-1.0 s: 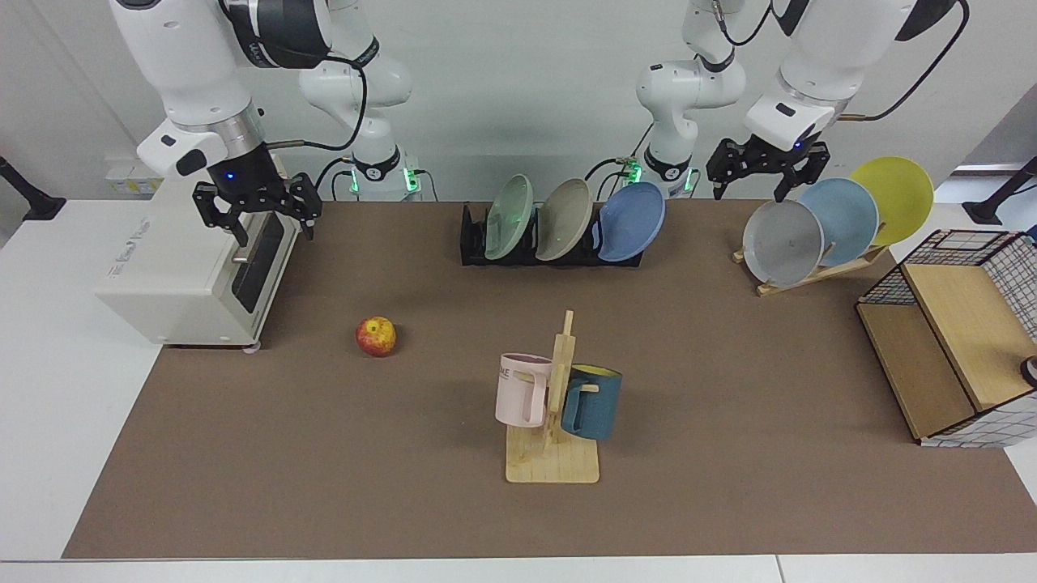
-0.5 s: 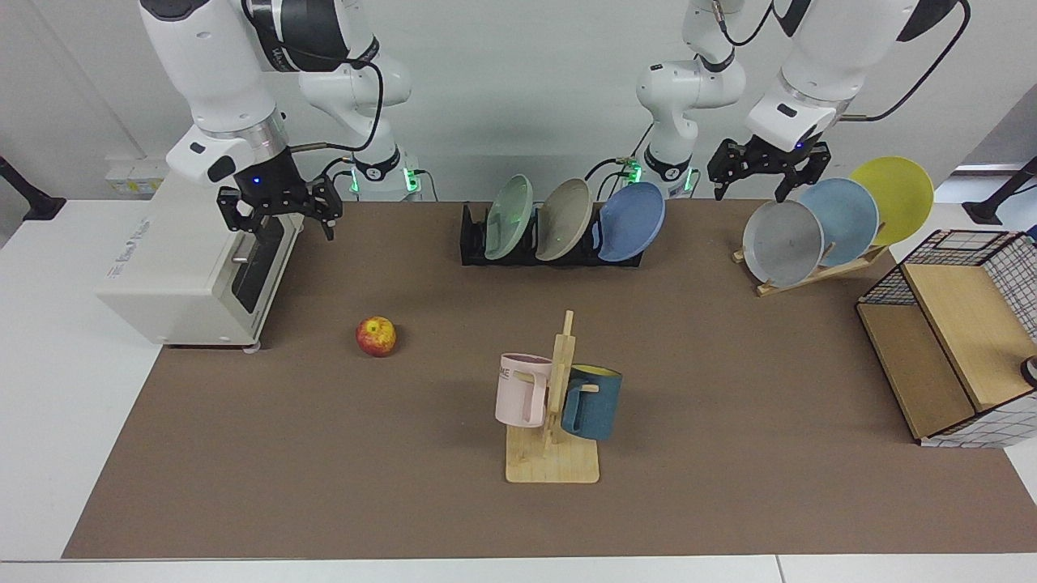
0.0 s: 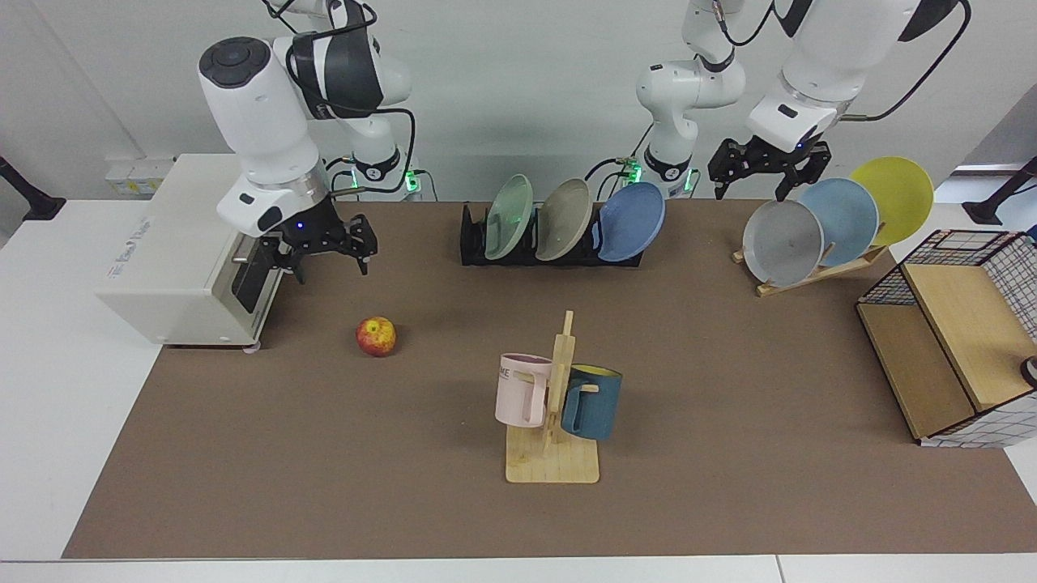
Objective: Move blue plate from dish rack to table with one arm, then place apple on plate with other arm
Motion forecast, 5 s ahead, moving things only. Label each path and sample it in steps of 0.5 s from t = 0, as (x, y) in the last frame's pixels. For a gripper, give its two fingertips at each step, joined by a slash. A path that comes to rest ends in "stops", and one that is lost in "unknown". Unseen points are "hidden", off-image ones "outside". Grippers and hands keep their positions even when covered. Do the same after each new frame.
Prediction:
red-yellow apple: (376, 337) (376, 337) (376, 337) (376, 337) (376, 337) (373, 332) (360, 307) (353, 287) stops
blue plate: (630, 222) (630, 222) (630, 222) (630, 222) (630, 222) (630, 222) (633, 218) (654, 216) (658, 242) (608, 289) (550, 311)
robot's left gripper: (720, 197)/(776, 198) (717, 197)/(773, 198) (700, 195)/(753, 197) (669, 218)/(713, 226) (651, 217)/(690, 228) (638, 211)/(664, 217) (649, 208)/(654, 210) (687, 197)/(694, 198) (691, 225)/(697, 226) (636, 282)/(641, 283) (572, 302)/(577, 304)
robot's right gripper: (307, 282)/(363, 274) (344, 326)/(396, 319) (352, 339)/(399, 333) (350, 347)/(395, 343) (361, 347)/(396, 342) (356, 343)/(394, 338) (342, 314)/(383, 309) (335, 297)/(378, 291) stops

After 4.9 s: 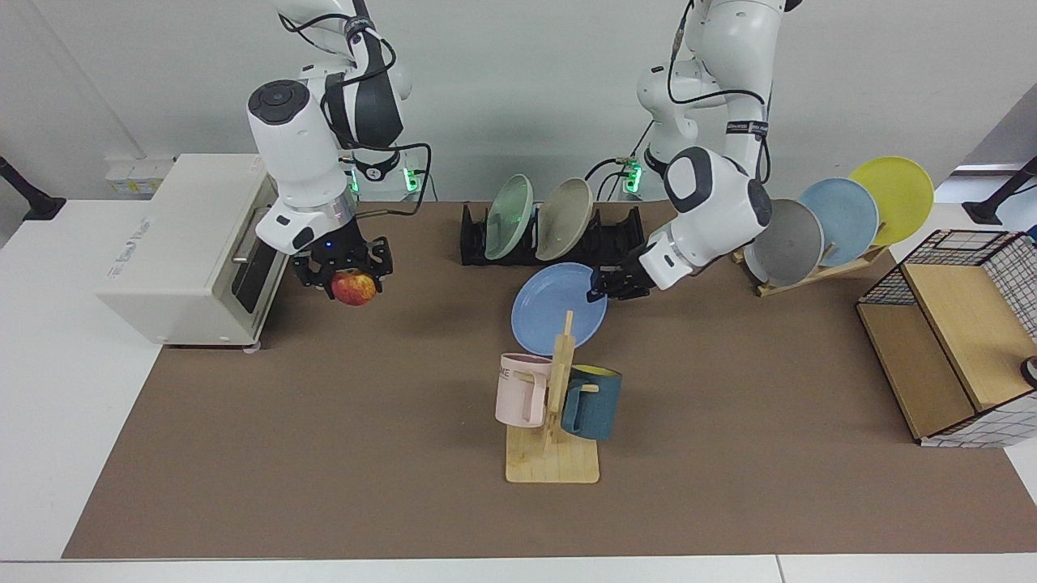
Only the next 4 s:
red-yellow apple: (353, 287) (353, 287) (355, 287) (403, 293) (464, 302) (503, 314) (509, 321) stops
blue plate: (559, 309) (524, 317) (515, 333) stops
robot's left gripper: (584, 301)/(588, 302) (551, 307)/(556, 309) (546, 306)/(563, 311) (621, 280)/(643, 285) (689, 224)/(740, 228) (716, 199)/(774, 202) (726, 202)/(784, 204) stops
robot's right gripper: (336, 297)/(378, 291) (336, 298)/(379, 291) (337, 298)/(379, 292) (364, 303)/(405, 296) (456, 312)/(494, 307) (495, 326)/(529, 323) (490, 328)/(532, 325) (436, 315)/(485, 309) (328, 291)/(382, 282)

